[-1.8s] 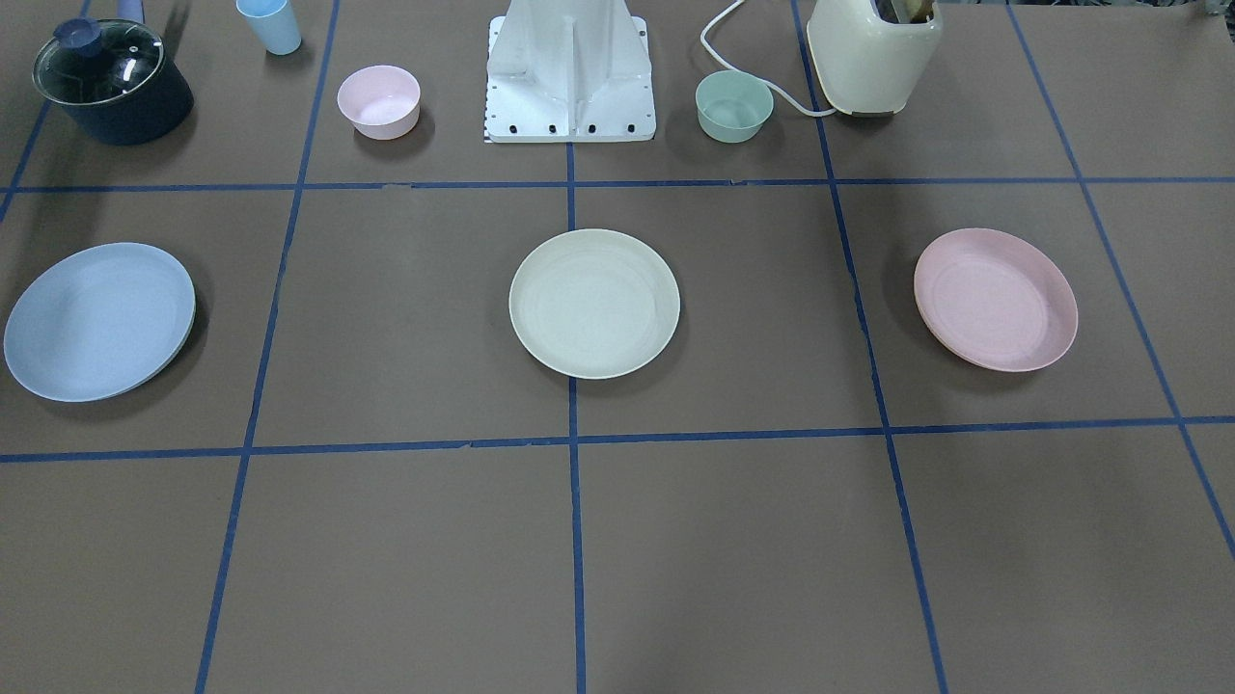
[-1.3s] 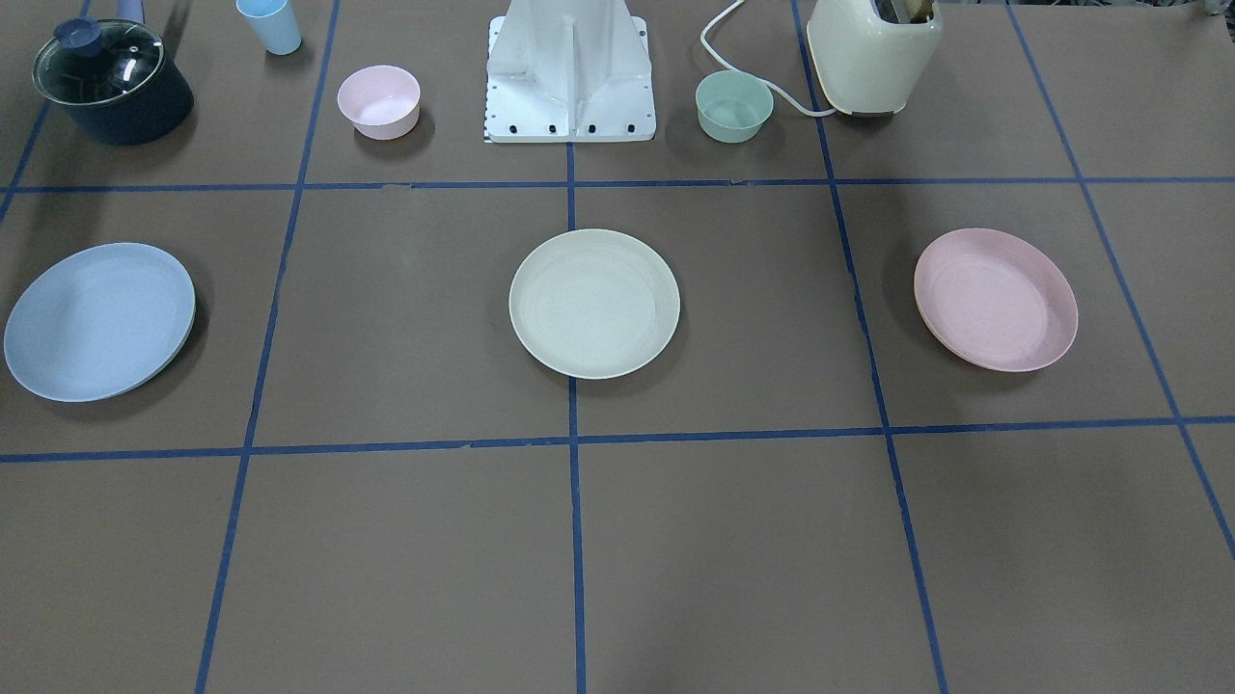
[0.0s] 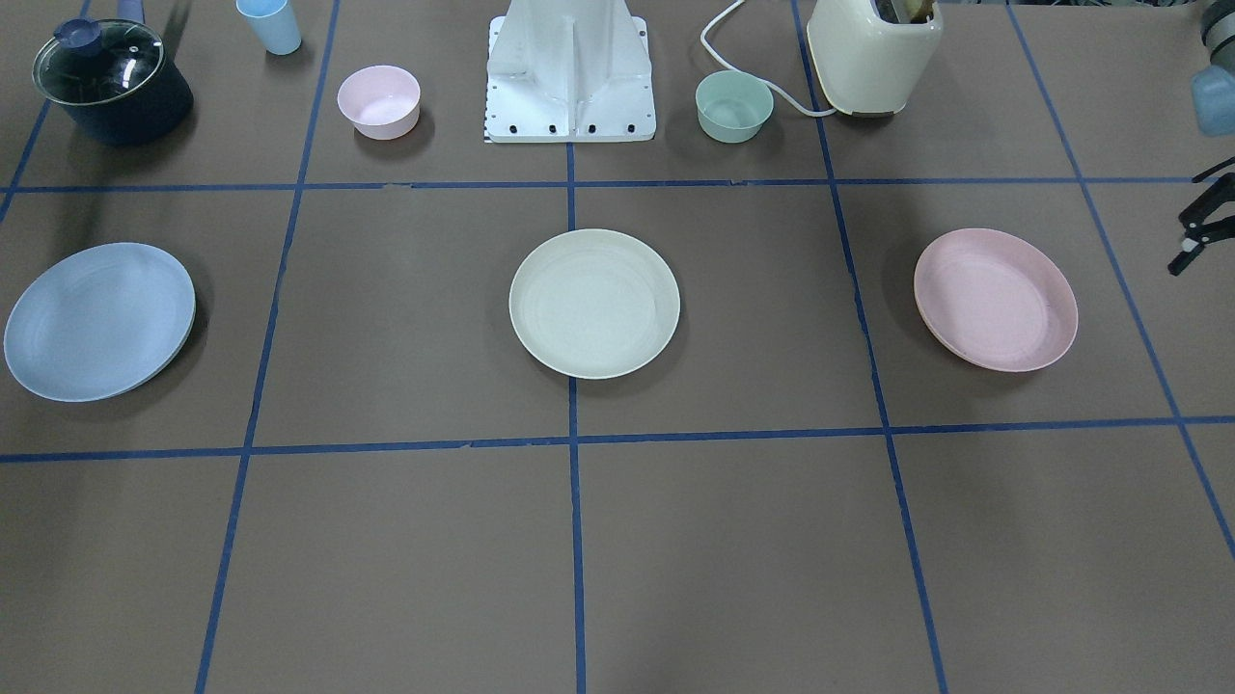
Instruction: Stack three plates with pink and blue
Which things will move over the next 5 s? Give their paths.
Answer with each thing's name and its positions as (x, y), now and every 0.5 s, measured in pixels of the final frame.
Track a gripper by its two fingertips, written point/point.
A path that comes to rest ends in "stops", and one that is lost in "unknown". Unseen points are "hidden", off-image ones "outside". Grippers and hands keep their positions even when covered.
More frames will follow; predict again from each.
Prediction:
pink plate: (996, 299) (996, 299) (996, 299) (975, 298) (949, 298) (922, 297) (825, 295) (690, 292) (585, 290) (586, 296) (588, 302)
robot's left gripper: outside/(1177, 276) (1138, 316)/(1073, 293) (1107, 324)/(1046, 309) (1066, 325)/(1043, 319) (1036, 324)/(1029, 321) (1002, 328)/(999, 326) (911, 316)/(908, 314) (727, 301)/(724, 300) (672, 307)/(669, 306) (671, 306)/(666, 305) (721, 305)/(671, 287)
robot's right gripper: outside (5, 261)/outside stops

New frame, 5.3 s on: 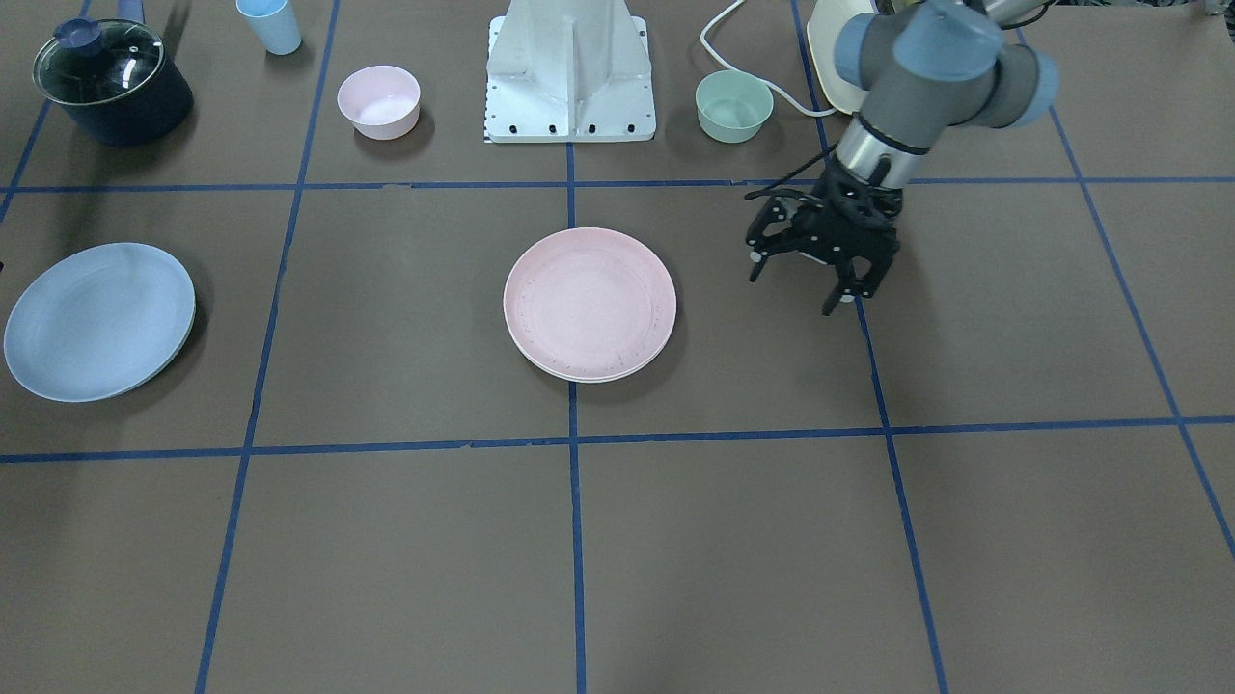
blue plate: (98, 322) (98, 322) (98, 322) (108, 322) (151, 320) (194, 319) (286, 311) (439, 294) (561, 284) (577, 294) (589, 301)
robot's left gripper: (820, 310)/(754, 279) (961, 309)/(890, 272) stops
robot's right gripper: (8, 267)/outside (45, 302)/outside (60, 311)/(7, 320) (50, 317)/(22, 321) (48, 321)/(45, 322) (83, 320)/(79, 321) (226, 304)/(223, 305) (380, 280)/(377, 281) (480, 276)/(476, 277) (507, 291)/(504, 291) (525, 284)/(490, 289)

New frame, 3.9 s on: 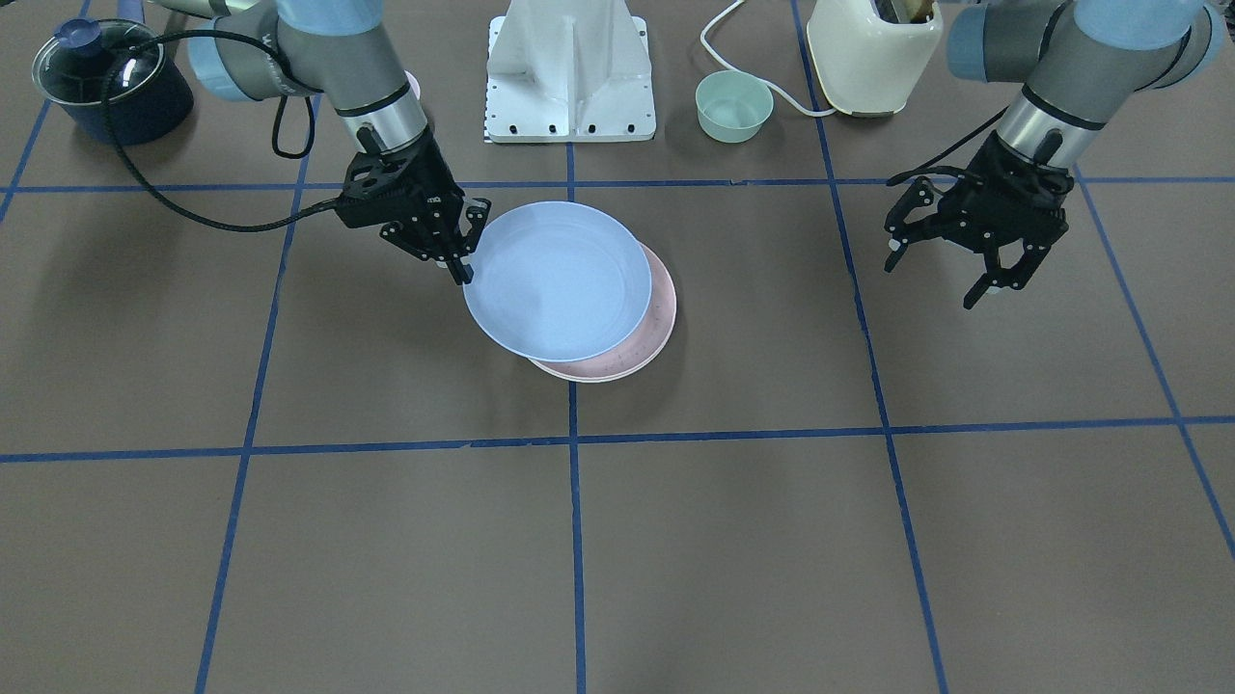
blue plate: (558, 281) (574, 291) (589, 301) stops
robot's left gripper: (963, 304)/(891, 270) (963, 304)/(891, 270) (964, 305)/(892, 271) (965, 305)/(894, 271) (988, 311)/(915, 279) (1039, 320)/(963, 288) (1179, 325)/(1097, 303) outside outside outside outside
robot's right gripper: (468, 275)/(465, 276) (504, 288)/(501, 288) (522, 288)/(496, 291) (484, 282)/(411, 290) (257, 323)/(168, 347) outside outside outside outside outside outside

